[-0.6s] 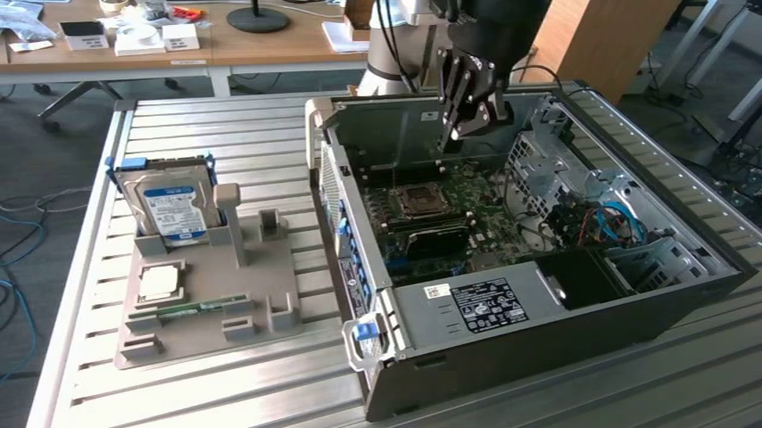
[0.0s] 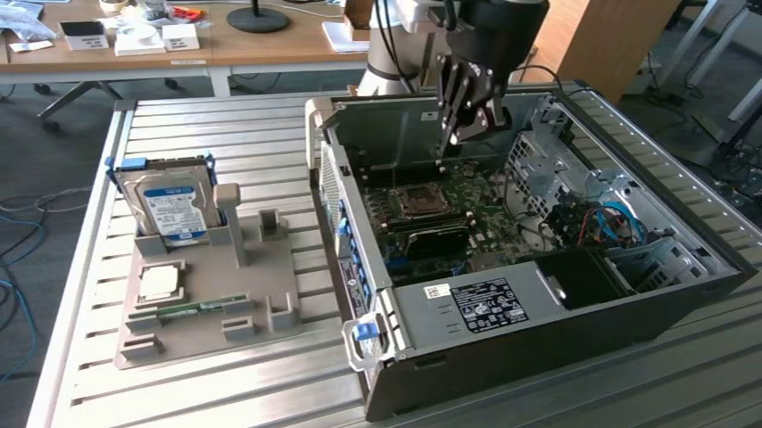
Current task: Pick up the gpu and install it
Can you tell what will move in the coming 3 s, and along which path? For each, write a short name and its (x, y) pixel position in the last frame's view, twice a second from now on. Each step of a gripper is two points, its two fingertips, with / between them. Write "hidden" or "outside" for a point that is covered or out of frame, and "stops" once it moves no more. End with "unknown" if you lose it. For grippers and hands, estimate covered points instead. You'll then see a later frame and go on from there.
gripper: (447, 155)/(447, 155) (446, 161)/(446, 161) (445, 165)/(445, 165) (445, 166)/(445, 166) (443, 172)/(443, 172) (442, 174)/(443, 174) (442, 178)/(442, 178)

